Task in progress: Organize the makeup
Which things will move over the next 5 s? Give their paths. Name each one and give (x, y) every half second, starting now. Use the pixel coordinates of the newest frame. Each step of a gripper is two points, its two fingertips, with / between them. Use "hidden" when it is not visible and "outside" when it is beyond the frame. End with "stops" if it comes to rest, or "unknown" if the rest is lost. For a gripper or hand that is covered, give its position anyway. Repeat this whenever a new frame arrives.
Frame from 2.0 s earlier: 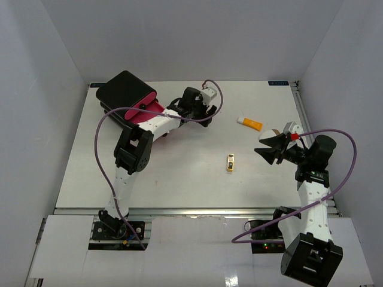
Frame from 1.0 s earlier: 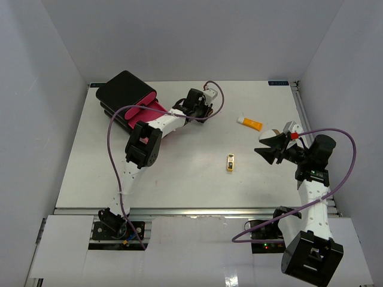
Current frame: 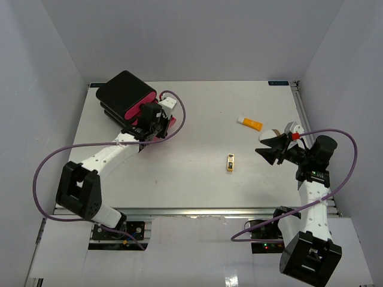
black and gold lipstick: (230, 163) (230, 163) (230, 163) (230, 163) (230, 163) (231, 162) (229, 160) hidden hidden hidden (157, 120)
robot's left gripper: (161, 126)/(166, 128) (158, 122)/(163, 124) (154, 119)/(166, 124) (148, 112)/(167, 117) (130, 132)/(150, 137) (129, 132)/(149, 137) (128, 132)/(148, 137) (124, 132)/(145, 136) (117, 132)/(138, 135) (117, 132)/(138, 135) (124, 132)/(145, 137)
robot's right gripper: (255, 148)/(260, 140) (256, 148)/(261, 140) (256, 148)/(262, 140) (235, 151)/(242, 141) (220, 160)/(232, 154) (227, 166)/(237, 162) (230, 163)/(234, 161) (196, 125)/(196, 120) (162, 121)/(161, 116) (157, 118)/(154, 106) (207, 115)/(212, 102)

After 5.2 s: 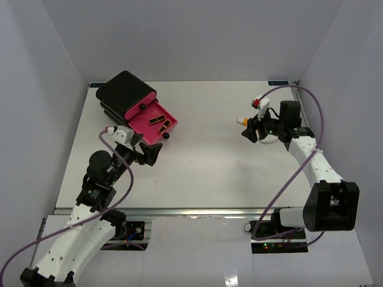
black and gold lipstick: (165, 126) hidden hidden (159, 121) (154, 115) hidden hidden hidden hidden hidden hidden
black and gold lipstick: (157, 120) (157, 120) (156, 118) (154, 117) (150, 112) hidden hidden hidden hidden hidden hidden
pink drawer with black knob: (151, 121) (151, 121) (150, 120) (148, 117) (143, 113) (137, 108) (134, 105) stops
robot's left gripper: (144, 134)/(162, 143) (183, 142)/(192, 147) (174, 149)/(177, 151) (164, 131)/(172, 140) (156, 125)/(166, 134) (150, 119)/(161, 127) (147, 117)/(159, 124) (148, 117)/(161, 124) (149, 120)/(162, 125) (152, 122)/(160, 125) (154, 127)/(165, 132)
robot's right gripper: (241, 133)/(249, 125) (255, 141)/(262, 135) stops

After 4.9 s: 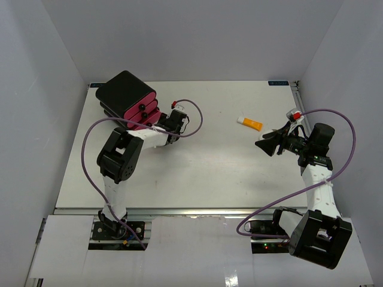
pink drawer with black knob: (136, 113) (136, 113) (136, 113) (136, 113) (136, 113) (144, 121) (148, 124) stops
robot's left gripper: (156, 129)/(163, 132) (147, 127)/(159, 132) (145, 126)/(152, 129) (146, 125)/(151, 127) (146, 125)/(150, 126) (153, 131)/(157, 132) (157, 133)/(169, 136) (169, 124)/(187, 129) (176, 144)/(191, 153) stops
robot's right gripper: (255, 141)/(263, 135) (255, 141)/(263, 135) (255, 142)/(263, 136) (255, 143)/(262, 137) (255, 142)/(263, 137) (256, 142)/(263, 136) (255, 143)/(264, 136) (257, 144)/(269, 137) (270, 139)/(286, 142) (270, 127)/(285, 135) (262, 131)/(277, 139)

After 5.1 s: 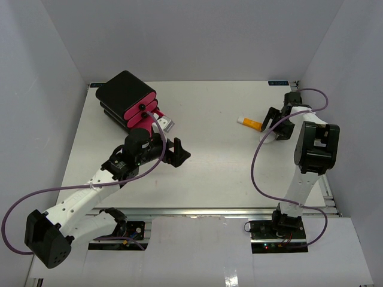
white oval bottle with brown cap: (269, 136) (271, 136) (271, 139) (251, 140) (249, 148) (250, 151) (249, 152) (218, 146) (170, 127) (148, 119) (150, 123)
robot's left gripper: (176, 145)/(190, 154) (176, 144)/(190, 154) (179, 146)/(191, 157) (206, 154)/(215, 159) (231, 150)/(242, 155) (242, 147)/(254, 151) (249, 150)/(254, 152) (225, 152)/(229, 153) (147, 116)/(151, 114) (145, 119)/(149, 116) (147, 124)/(150, 120)
robot's right gripper: (262, 132)/(277, 139) (262, 136)/(277, 139) (262, 140)/(275, 141) (246, 148)/(254, 137) (244, 158)/(249, 144) (244, 159)/(249, 145) (245, 160)/(250, 146) (245, 160)/(253, 142) (245, 163)/(254, 146) stops

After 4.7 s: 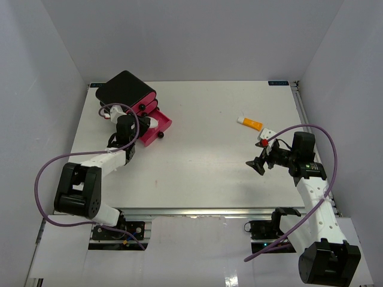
orange tube with white cap: (250, 123) (250, 123) (250, 123) (250, 123) (250, 123) (250, 123) (250, 123) (249, 124) (245, 132) (240, 144) (236, 152)
robot's left gripper: (146, 122)/(149, 118) (148, 124)/(150, 120) (148, 122)/(154, 114) (149, 123)/(157, 113) (157, 120)/(169, 117) (156, 130)/(171, 136) (151, 127)/(166, 134) (151, 127)/(166, 135) (162, 133)/(174, 143) (194, 147)/(200, 159) (223, 152)/(232, 165)
robot's right gripper: (246, 162)/(255, 145) (246, 161)/(255, 145) (247, 161)/(256, 144) (247, 160)/(257, 144) (250, 152)/(262, 141) (249, 125)/(258, 113) (244, 132)/(252, 119) (246, 132)/(251, 124) (249, 138)/(251, 135) (237, 151)/(238, 149) (236, 156)/(236, 154)

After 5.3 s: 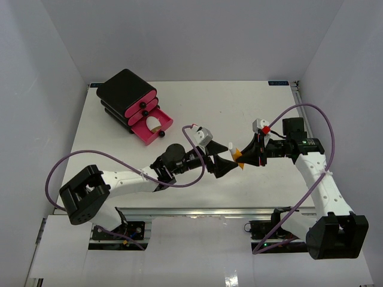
orange tube with white cap: (236, 155) (237, 157) (237, 157) (228, 155) (215, 152) hidden hidden hidden hidden hidden hidden
robot's left gripper: (229, 149)/(238, 164) (234, 149)/(241, 161) (236, 153)/(240, 159) (236, 152)/(239, 158) (215, 148)/(219, 153) (175, 133)/(182, 136) (153, 120)/(159, 122) (148, 116)/(153, 118) (148, 115)/(154, 118) (147, 118)/(153, 121) (145, 118)/(157, 124)
robot's right gripper: (235, 159)/(235, 156) (235, 160)/(235, 158) (235, 161)/(235, 158) (235, 167)/(235, 153) (236, 169)/(239, 151) stops

